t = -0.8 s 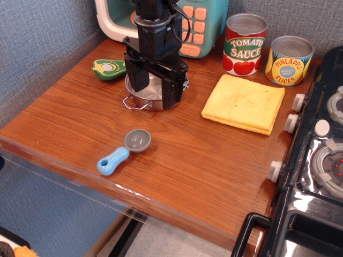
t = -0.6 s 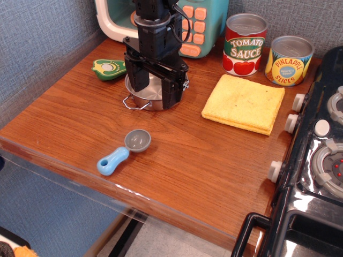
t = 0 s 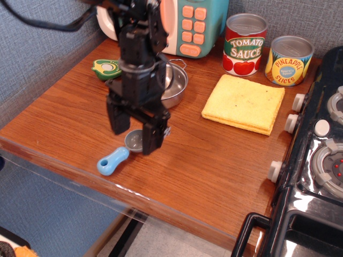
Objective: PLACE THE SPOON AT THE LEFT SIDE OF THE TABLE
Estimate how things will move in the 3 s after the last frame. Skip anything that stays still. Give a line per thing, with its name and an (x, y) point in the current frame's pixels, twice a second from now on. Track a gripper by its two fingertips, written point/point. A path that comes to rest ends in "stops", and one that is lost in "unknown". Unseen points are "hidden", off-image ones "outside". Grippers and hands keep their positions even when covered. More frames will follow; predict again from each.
blue-handled grey spoon: (124, 152) (124, 152) (123, 152) (120, 141) (99, 131) (74, 124) (59, 119)
black robot gripper: (120, 133)/(148, 153) (113, 147)/(141, 167) (115, 150)/(139, 165) (114, 140)/(136, 153) (91, 131)/(116, 142) (64, 124)/(91, 133) (48, 120)/(77, 127)

